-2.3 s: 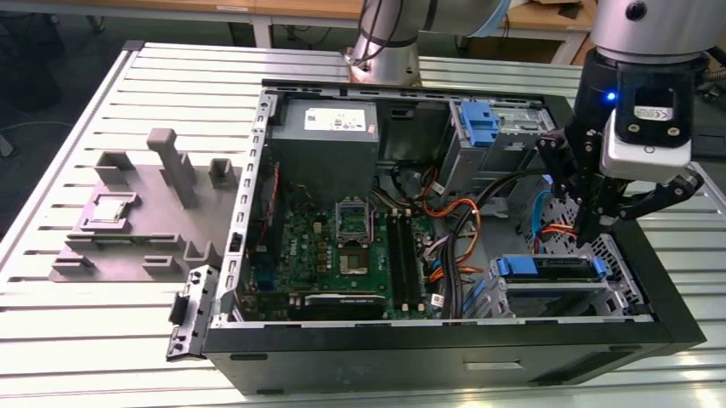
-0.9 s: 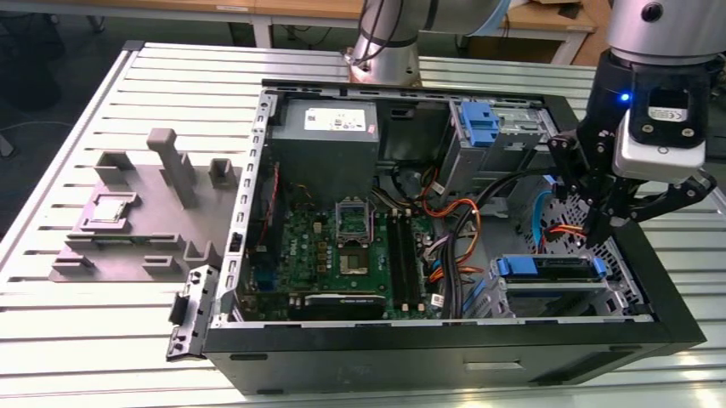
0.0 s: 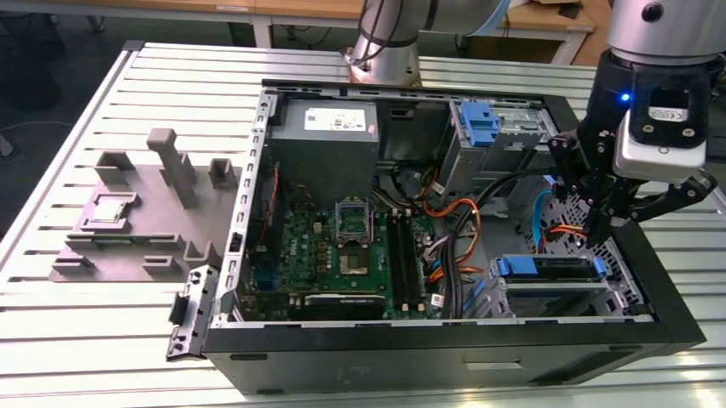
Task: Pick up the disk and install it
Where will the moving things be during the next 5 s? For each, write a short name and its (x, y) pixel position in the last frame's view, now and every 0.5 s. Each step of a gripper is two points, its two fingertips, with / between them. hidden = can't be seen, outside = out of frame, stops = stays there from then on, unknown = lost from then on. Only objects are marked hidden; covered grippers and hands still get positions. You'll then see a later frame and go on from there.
gripper: (603, 236)/(597, 233) (601, 237)/(595, 234) (598, 240)/(592, 236) (600, 241)/(595, 238) (601, 242)/(595, 239) (596, 245)/(591, 241) (592, 246)/(587, 242) (595, 247)/(591, 243) (592, 248)/(588, 244) (587, 248)/(583, 244) (583, 245)/(580, 241)

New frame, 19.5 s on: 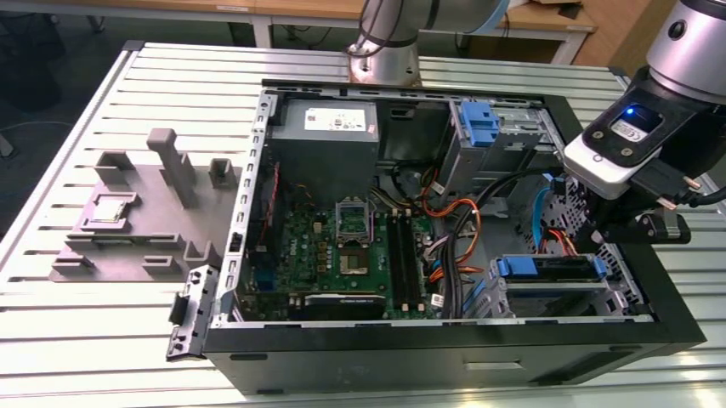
gripper: (587, 248)/(587, 248) (587, 248)/(587, 248) (587, 248)/(587, 248) (581, 249)/(581, 248) (575, 249)/(575, 249) (578, 242)/(578, 242) (577, 230)/(577, 230) (573, 212)/(573, 212) (565, 193)/(565, 193) (565, 178)/(565, 178) (564, 173)/(564, 173)

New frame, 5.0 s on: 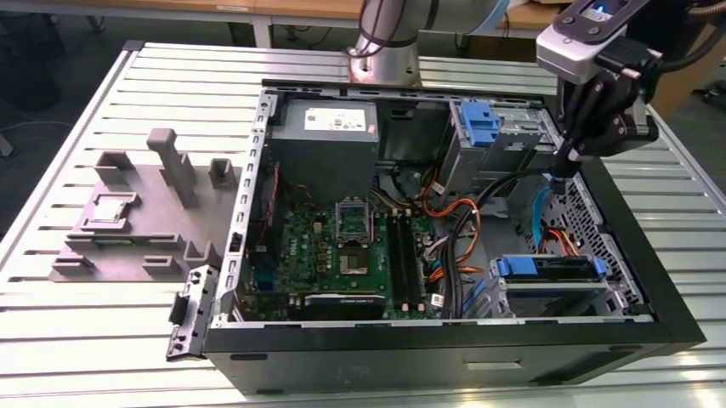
gripper: (564, 173)/(564, 173) (565, 178)/(565, 178) (564, 183)/(564, 183) (565, 185)/(561, 181) (563, 182)/(560, 178) (563, 180)/(560, 176) (563, 179)/(560, 175) (565, 184)/(562, 180) (563, 189)/(559, 185) stops

